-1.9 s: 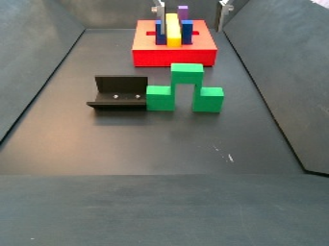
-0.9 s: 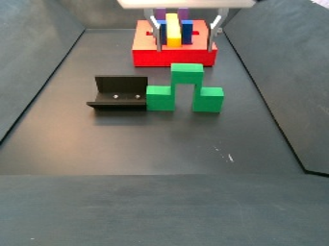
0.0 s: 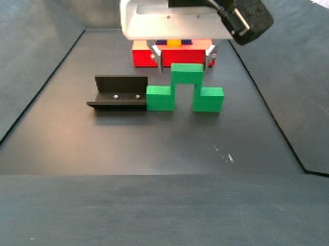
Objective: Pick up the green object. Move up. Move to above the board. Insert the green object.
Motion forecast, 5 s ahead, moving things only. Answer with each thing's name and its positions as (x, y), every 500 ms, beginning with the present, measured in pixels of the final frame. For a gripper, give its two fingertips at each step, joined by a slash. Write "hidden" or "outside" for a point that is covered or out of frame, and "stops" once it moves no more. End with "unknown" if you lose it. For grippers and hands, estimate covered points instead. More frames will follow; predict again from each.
green arch-shaped block: (185, 90) (185, 90) (185, 90) (186, 88) (187, 86) (188, 83) (188, 70) (193, 32) (198, 0) hidden hidden
gripper: (161, 70)/(202, 71) (163, 79)/(202, 80) (163, 81)/(203, 81) (175, 81)/(193, 81) (175, 77)/(193, 77) (177, 74)/(195, 74) (177, 58)/(196, 58) (182, 2)/(206, 2) outside outside outside

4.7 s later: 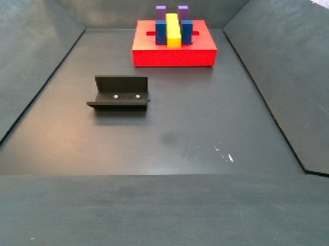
green arch-shaped block: hidden hidden hidden hidden (159, 1) (167, 3) (174, 5) (172, 7) (171, 8) stops

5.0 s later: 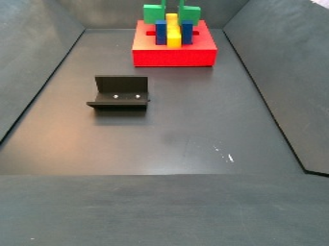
green arch-shaped block: (172, 9) (172, 9) (174, 6) (175, 8) (175, 10) (174, 11) (174, 11) (173, 14) (172, 14) (173, 16) (174, 18)
gripper: outside outside outside outside outside outside (166, 0)/(179, 1) (166, 4)/(178, 4) (164, 4)/(177, 4) (165, 5)/(178, 5) (166, 7)/(179, 8)

